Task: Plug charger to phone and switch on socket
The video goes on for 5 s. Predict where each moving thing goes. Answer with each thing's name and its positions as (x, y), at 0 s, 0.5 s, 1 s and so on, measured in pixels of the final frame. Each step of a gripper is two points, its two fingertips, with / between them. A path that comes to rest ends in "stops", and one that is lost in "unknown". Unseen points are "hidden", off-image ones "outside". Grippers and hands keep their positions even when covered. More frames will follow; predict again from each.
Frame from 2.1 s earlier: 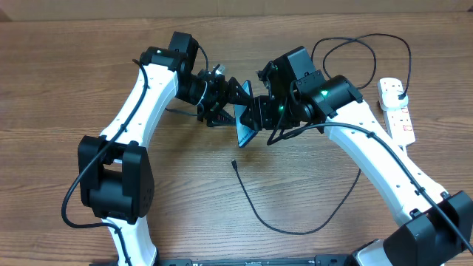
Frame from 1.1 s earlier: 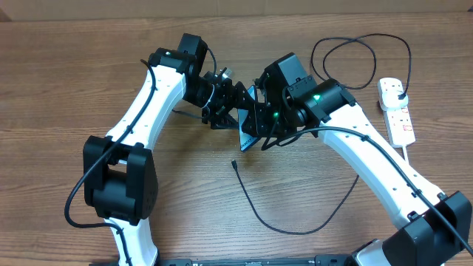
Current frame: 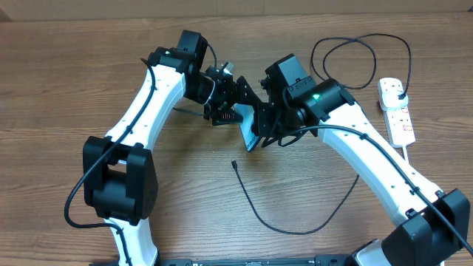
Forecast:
blue Galaxy smartphone: (248, 121) (265, 95) (262, 72) (265, 61) (270, 49) (269, 58) (266, 81) (263, 103) (255, 153) (260, 159) (267, 153)
robot's left gripper: (243, 119)/(261, 103) (239, 94)/(248, 78) (245, 84)/(245, 75) (260, 62)/(263, 56) (274, 41)/(275, 36) (278, 45)/(278, 42) (281, 49)/(281, 48) (273, 91)/(274, 91) (255, 157)/(256, 156) (267, 159)/(268, 158) (275, 152)/(275, 152)
robot's right gripper: (256, 129)/(256, 129) (273, 107)/(273, 107) (276, 86)/(276, 86) (276, 80)/(276, 80) (274, 75)/(274, 75) (273, 73)/(273, 73) (272, 74)/(277, 80) (301, 75)/(315, 91) (317, 104)/(346, 120) stops

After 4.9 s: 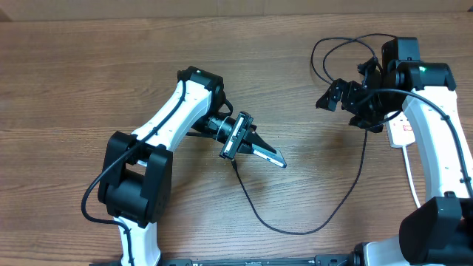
blue Galaxy smartphone: (267, 154) (268, 151) (267, 152) (267, 153) (267, 154) (265, 159) (262, 161) (259, 155) (258, 150) (255, 134) (248, 121)
robot's left gripper: (274, 153)/(275, 153) (276, 151)/(276, 150) (275, 153)/(275, 152) (274, 154)/(274, 153) (274, 154)/(274, 153) (274, 154)/(274, 154) (268, 163)/(268, 162) (262, 158)/(263, 158) (260, 150)/(260, 150) (266, 132)/(267, 131) (252, 120)/(253, 120)

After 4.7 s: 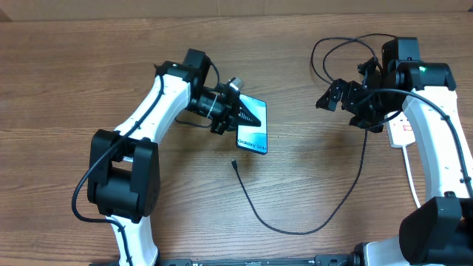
blue Galaxy smartphone: (252, 124) (244, 118) (233, 112) (188, 110) (173, 105) (138, 104) stops
black charger cable: (365, 123) (365, 123) (365, 123) (365, 123) (365, 123) (365, 123) (365, 122) (367, 119) (372, 115) stops
robot's left gripper: (260, 125)/(260, 125) (246, 122)/(246, 122) (241, 111)/(241, 111) (197, 109)/(197, 109) (176, 102)/(176, 101) (147, 102)/(147, 101) stops
robot's right gripper: (319, 105)/(349, 121) (319, 105)/(349, 121) (319, 105)/(349, 121) (317, 98)/(333, 106) (259, 144)/(268, 142) (242, 157)/(244, 156) (233, 168)/(240, 163) (246, 154)/(247, 154) (247, 148)/(257, 143) (248, 147)/(250, 147) (250, 149)/(250, 149)

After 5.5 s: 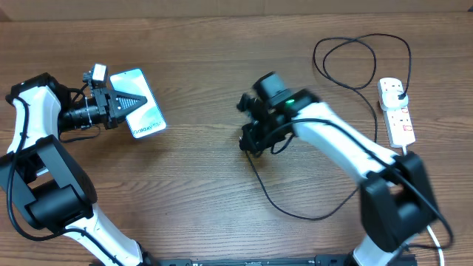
blue Galaxy smartphone: (138, 103) (169, 97) (174, 97) (178, 97) (180, 97) (182, 97) (182, 95) (181, 95) (180, 93) (178, 95) (177, 98)
black charger cable: (372, 115) (364, 117) (358, 118) (355, 118) (354, 118) (352, 118) (351, 118) (351, 118) (352, 118) (365, 110) (375, 103)
robot's left gripper: (147, 100)/(147, 100) (176, 93)/(176, 93) (184, 95)/(184, 94) (191, 95)/(191, 95) (191, 94)/(191, 94) (191, 94)/(191, 93) (191, 93)/(191, 92) (190, 92)/(190, 92) (189, 91)/(189, 91) (186, 93)/(186, 93) (186, 96)/(186, 96)
robot's right gripper: (243, 147)/(243, 147) (222, 154)/(222, 154) (208, 146)/(208, 146) (198, 148)/(198, 148) (198, 145)/(198, 145) (195, 140)/(195, 140) (195, 138)/(195, 138) (197, 135)/(197, 135) (201, 136)/(201, 136) (256, 157)/(256, 157) (285, 162)/(285, 162)

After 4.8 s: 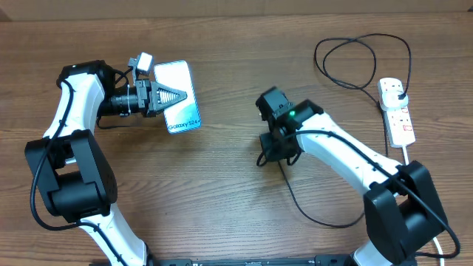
blue Galaxy smartphone: (177, 97) (177, 98) (177, 98) (177, 95) (181, 91) (211, 79) (223, 67) (224, 64) stops
black charger cable: (375, 103) (375, 103) (375, 103) (375, 103) (375, 105) (369, 112) (364, 115) (361, 114) stops
robot's left gripper: (186, 95)/(186, 95) (186, 96)/(186, 96) (186, 96)/(186, 96) (186, 96)/(186, 96) (184, 88)/(184, 88) (212, 69)/(212, 69) (236, 67)/(236, 67) (231, 61)/(231, 61) (231, 60)/(231, 60) (234, 61)/(234, 61) (235, 62)/(235, 61)
robot's right gripper: (277, 153)/(277, 153) (283, 163)/(296, 162) (284, 170)/(293, 169) (283, 167)/(286, 167) (281, 166)/(281, 166) (248, 156)/(248, 156) (237, 134)/(237, 134) (235, 124)/(235, 124) (234, 123)/(234, 123) (234, 119)/(234, 119) (234, 117)/(234, 117)

